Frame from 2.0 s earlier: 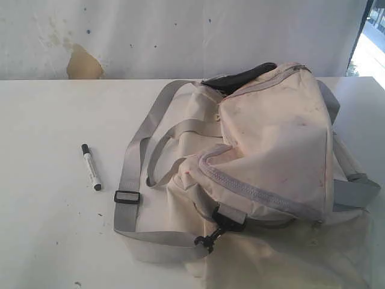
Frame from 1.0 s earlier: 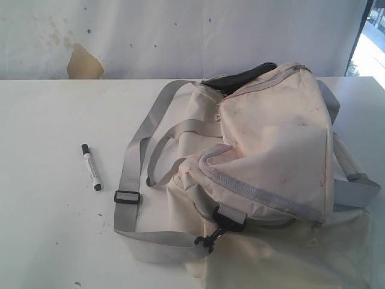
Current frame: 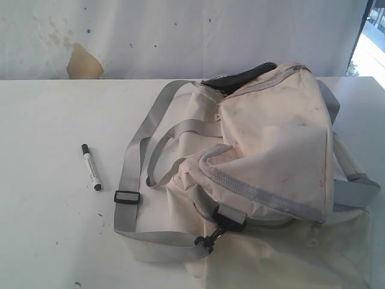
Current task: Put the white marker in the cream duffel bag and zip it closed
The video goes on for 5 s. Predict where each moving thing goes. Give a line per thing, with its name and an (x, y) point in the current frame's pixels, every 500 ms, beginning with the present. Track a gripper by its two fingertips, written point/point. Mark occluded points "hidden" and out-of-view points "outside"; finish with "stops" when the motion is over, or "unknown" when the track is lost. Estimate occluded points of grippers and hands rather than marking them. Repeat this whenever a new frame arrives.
robot's left gripper: outside outside (35, 91)/(68, 84) (117, 90)/(147, 83) (142, 75)/(168, 74) (189, 92)/(212, 85) (192, 94)/(215, 84) (209, 106)/(235, 98) (214, 115)/(239, 105) (222, 112)/(248, 103) (231, 112)/(239, 108)
robot's right gripper: outside outside (371, 209)/outside (341, 209)/(383, 239) (332, 206)/(372, 238) (330, 198)/(367, 231) (330, 198)/(367, 230) (328, 191)/(363, 221) (327, 192)/(362, 221) (326, 191)/(362, 220) (324, 195)/(361, 224)

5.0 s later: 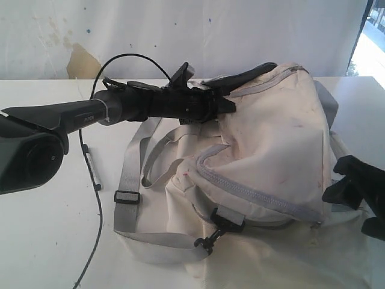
cream duffel bag: (260, 176) (259, 176) (257, 176) (254, 175) (254, 173) (273, 171) (280, 176) (269, 171) (263, 161) stops
robot's left gripper: (231, 112)/(239, 108) (230, 102)/(231, 101) (231, 102)/(232, 100) (231, 103)/(232, 102) (214, 74)/(215, 73) (210, 76)/(211, 75) (204, 86)/(205, 85) (171, 87)/(172, 87) (170, 85)/(172, 85) (136, 89)/(170, 87) (127, 70)/(158, 57)
robot's right gripper: (324, 195)/(361, 224) (316, 187)/(348, 216) (307, 205)/(326, 220) (298, 201)/(299, 203) (332, 193)/(334, 194) (374, 144)/(376, 144) outside (349, 113)/(351, 113) (341, 92)/(345, 94) (338, 81)/(367, 96) (343, 85)/(374, 103)

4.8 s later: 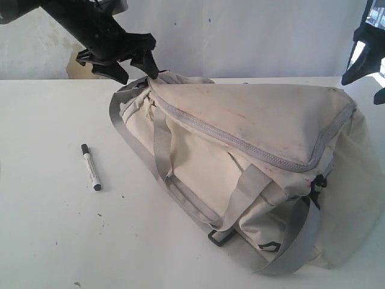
cream duffel bag: (262, 163) (262, 163) (261, 163) (260, 164) (258, 159) (246, 145) (236, 154) (232, 158) stops
white marker: (91, 167) (91, 167) (91, 167) (91, 167) (91, 167) (91, 167) (91, 169) (76, 184) (75, 186) (74, 187) (72, 188)
robot's left gripper: (128, 82)/(162, 77) (132, 76)/(162, 63) (151, 79)/(179, 66) (160, 92)/(182, 81) (167, 88)/(174, 85) (159, 76)/(166, 72) (158, 105)/(166, 100) (147, 126)/(156, 121) (131, 120)/(166, 105) (112, 75)/(155, 65) (127, 89)/(163, 89)
robot's right gripper: (340, 82)/(371, 99) (343, 116)/(375, 137) (331, 125)/(359, 146) (305, 139)/(329, 153) (323, 137)/(324, 138) (343, 106)/(344, 107) (343, 97)/(345, 98) (337, 100)/(346, 102) (334, 67)/(365, 77) (285, 74)/(314, 80) (279, 80)/(306, 85)

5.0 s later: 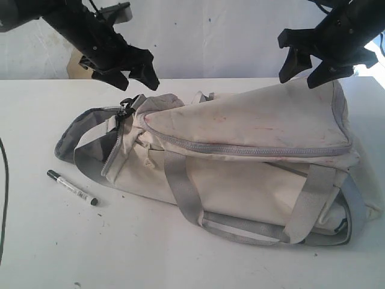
cream duffel bag: (232, 161) (232, 161) (232, 161) (232, 161) (229, 159) (225, 156) (224, 156) (224, 157) stops
robot's left gripper: (127, 89)/(163, 89) (152, 91)/(183, 88) (166, 98)/(196, 105) (176, 101)/(183, 102) (171, 74)/(172, 74) (162, 59)/(162, 59) (161, 62)/(161, 61) (164, 63)/(164, 63) (171, 64)/(171, 64) (168, 70)/(169, 70) (166, 74)/(167, 74)
robot's right gripper: (279, 80)/(306, 85) (280, 81)/(307, 86) (281, 81)/(307, 86) (281, 81)/(307, 86) (281, 81)/(308, 86) (266, 71)/(291, 79) (195, 58)/(212, 73) (183, 49)/(192, 68) (174, 64)/(182, 83) (178, 76)/(178, 76) (175, 78)/(175, 78)

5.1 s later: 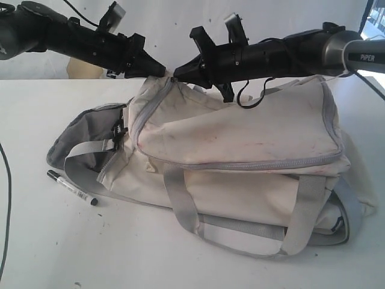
robot's left gripper: (166, 74)/(167, 74) (168, 73)/(168, 72) (169, 69)/(170, 68) (168, 64)/(168, 63) (166, 61)/(167, 61) (164, 62)/(164, 61) (161, 59)/(161, 58) (161, 61)/(162, 59) (147, 85)/(166, 63) (112, 84)/(133, 72) (116, 116)/(136, 104)
robot's right gripper: (173, 78)/(173, 78) (172, 79)/(173, 79) (163, 89)/(163, 89) (156, 102)/(157, 102) (145, 107)/(145, 107) (138, 135)/(138, 135) (153, 144)/(159, 143) (137, 134)/(161, 140) (141, 140)/(160, 145) (163, 142)/(182, 143) (176, 135)/(194, 136)

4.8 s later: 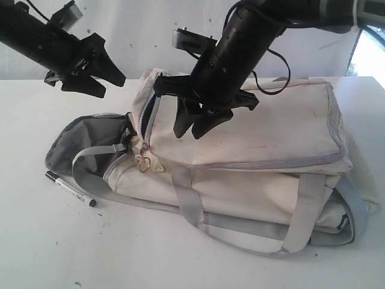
robot's left gripper: (107, 95)/(128, 83) (136, 135)/(157, 124) (135, 140)/(160, 127) (140, 143)/(164, 127) (158, 133)/(159, 132) (164, 100)/(164, 99) (165, 96)/(165, 94) (165, 98)/(165, 96) (153, 106)/(154, 104) (152, 103)/(152, 102) (150, 90)/(151, 88)
robot's right gripper: (173, 136)/(191, 137) (176, 135)/(194, 136) (176, 132)/(194, 134) (176, 132)/(194, 134) (176, 133)/(194, 134) (142, 111)/(161, 116) (121, 120)/(152, 128) (110, 116)/(142, 114) (100, 131)/(131, 124) (110, 135)/(141, 127) (104, 140)/(133, 129)

